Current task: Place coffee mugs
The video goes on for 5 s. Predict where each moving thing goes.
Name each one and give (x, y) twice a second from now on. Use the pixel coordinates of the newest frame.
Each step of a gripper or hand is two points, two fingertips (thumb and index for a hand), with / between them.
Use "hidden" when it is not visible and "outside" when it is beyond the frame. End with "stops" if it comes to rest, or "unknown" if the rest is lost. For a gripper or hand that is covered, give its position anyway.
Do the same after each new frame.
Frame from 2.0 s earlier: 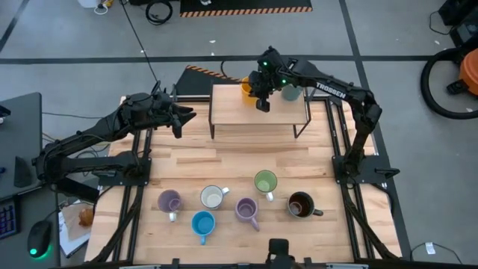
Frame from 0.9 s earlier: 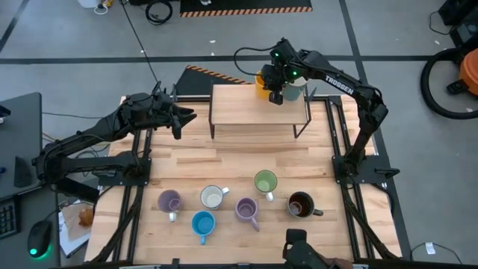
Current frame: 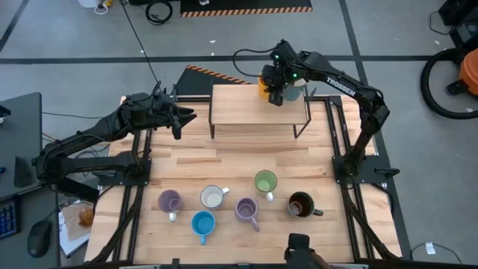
hand on the right: (311, 265)/(314, 256) outside outside (294, 264)/(300, 256) (294, 265)/(300, 258) outside outside outside outside outside outside
robot's left gripper: (195, 110)/(197, 115) (195, 110)/(197, 114) (195, 109)/(197, 113) (195, 109)/(197, 113) (195, 109)/(197, 113) (195, 109)/(197, 113) (198, 130)/(198, 134) (197, 150)/(197, 154) (195, 185)/(194, 190) (203, 207)/(200, 213) (206, 200)/(201, 205)
robot's right gripper: (264, 91)/(265, 86) (255, 75)/(258, 70) (252, 82)/(254, 78) (255, 85)/(257, 80) (257, 85)/(259, 81) (251, 87)/(253, 82) (248, 127)/(249, 123) (253, 154)/(254, 150) (265, 175)/(265, 170) (275, 182)/(275, 177) (279, 190)/(280, 184)

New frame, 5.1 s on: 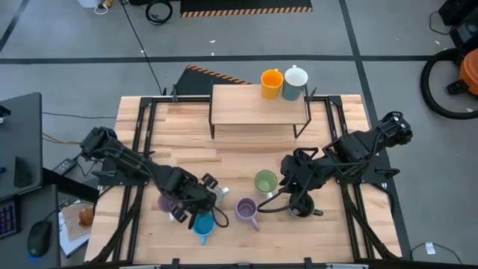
white patterned mug: (213, 197) (213, 197) (213, 196) (223, 167) (233, 138) (237, 116) (233, 102) (231, 96) (232, 99) (235, 98) (238, 93)
robot's left gripper: (206, 201)/(201, 206) (206, 197)/(201, 201) (205, 198)/(203, 199) (209, 196)/(209, 196) (226, 156)/(226, 156) (234, 111)/(234, 112) (228, 99)/(228, 99) (223, 103)/(222, 104) (227, 100)/(225, 104) (232, 96)/(231, 100) (238, 97)/(237, 100)
robot's right gripper: (280, 191)/(280, 185) (279, 190)/(280, 184) (279, 190)/(280, 184) (286, 186)/(287, 180) (289, 177)/(290, 171) (287, 173)/(288, 167) (282, 160)/(284, 155) (276, 152)/(278, 147) stops

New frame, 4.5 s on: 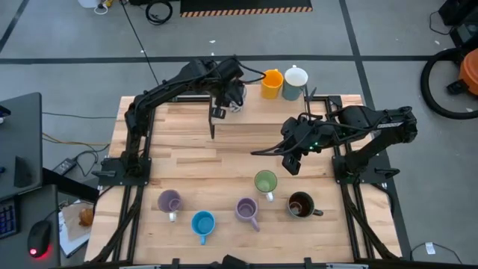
white patterned mug: (235, 98) (238, 93) (241, 89) (242, 87) (241, 88) (242, 88) stops
hand on the left: outside outside outside (223, 260)/(210, 259) (223, 260)/(209, 259) (224, 258)/(211, 258) (227, 255)/(214, 255) (229, 254)/(216, 255) (229, 258)/(217, 263) (235, 267)/(229, 262) (235, 265)/(229, 256)
robot's left gripper: (232, 96)/(231, 100) (238, 97)/(237, 100) (241, 92)/(241, 92) (238, 95)/(238, 95) (238, 95)/(237, 96) (239, 95)/(238, 96) (241, 90)/(240, 94) (244, 87)/(243, 90) (249, 85)/(249, 88) (253, 84)/(254, 87) (252, 83)/(254, 90)

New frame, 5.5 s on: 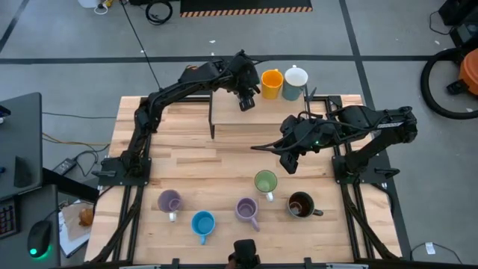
hand on the left: (236, 267)/(232, 260) (237, 267)/(232, 260) (236, 267)/(232, 259) (238, 265)/(235, 256) (240, 266)/(235, 258) (240, 267)/(236, 261) outside outside outside outside (226, 267)/(220, 259)
robot's left gripper: (252, 87)/(254, 93) (253, 90)/(253, 91) (252, 88)/(253, 90) (254, 88)/(255, 90) (256, 85)/(257, 89) (256, 87)/(257, 89) (256, 87)/(256, 87) (257, 85)/(257, 85) (256, 84)/(257, 85) (257, 85)/(258, 88) (248, 74)/(249, 76)

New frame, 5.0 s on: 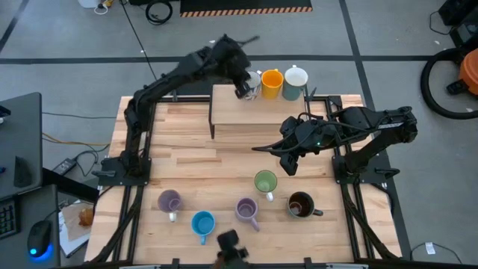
hand on the left: (226, 267)/(220, 259) (227, 263)/(214, 260) (226, 256)/(213, 258) (226, 256)/(212, 258) (226, 257)/(212, 259) stops
robot's left gripper: (248, 74)/(249, 76) (235, 66)/(237, 68) (240, 66)/(243, 69) (240, 69)/(243, 73) (240, 69)/(243, 73) (240, 72)/(243, 76) stops
robot's right gripper: (271, 153)/(273, 149) (269, 142)/(272, 138) (267, 115)/(270, 112) (258, 95)/(261, 91) (259, 92)/(260, 87) (257, 88)/(258, 83) (259, 86)/(259, 82) (259, 87)/(259, 82) (256, 89)/(256, 84) (256, 90)/(256, 85) (258, 86)/(258, 82)

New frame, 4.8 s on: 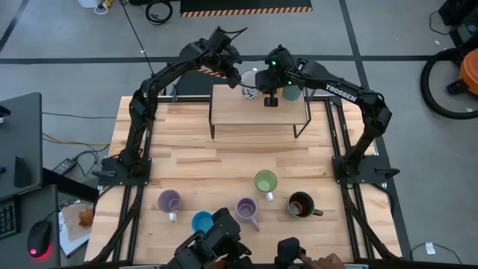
robot's left gripper: (239, 74)/(242, 78) (239, 74)/(242, 78) (239, 74)/(242, 78) (235, 69)/(238, 73) (232, 77)/(233, 82) (230, 126)/(230, 131) (231, 166)/(230, 172) (227, 202)/(227, 210) (240, 200)/(241, 208) (255, 190)/(256, 197) (260, 171)/(255, 176)
robot's right gripper: (257, 87)/(258, 82) (259, 85)/(260, 80) (260, 82)/(260, 78) (263, 78)/(265, 73) (259, 103)/(260, 99) (275, 135)/(276, 133) (288, 152)/(289, 149) (290, 174)/(290, 169) (292, 180)/(292, 176) (296, 193)/(296, 189) (298, 194)/(298, 189)

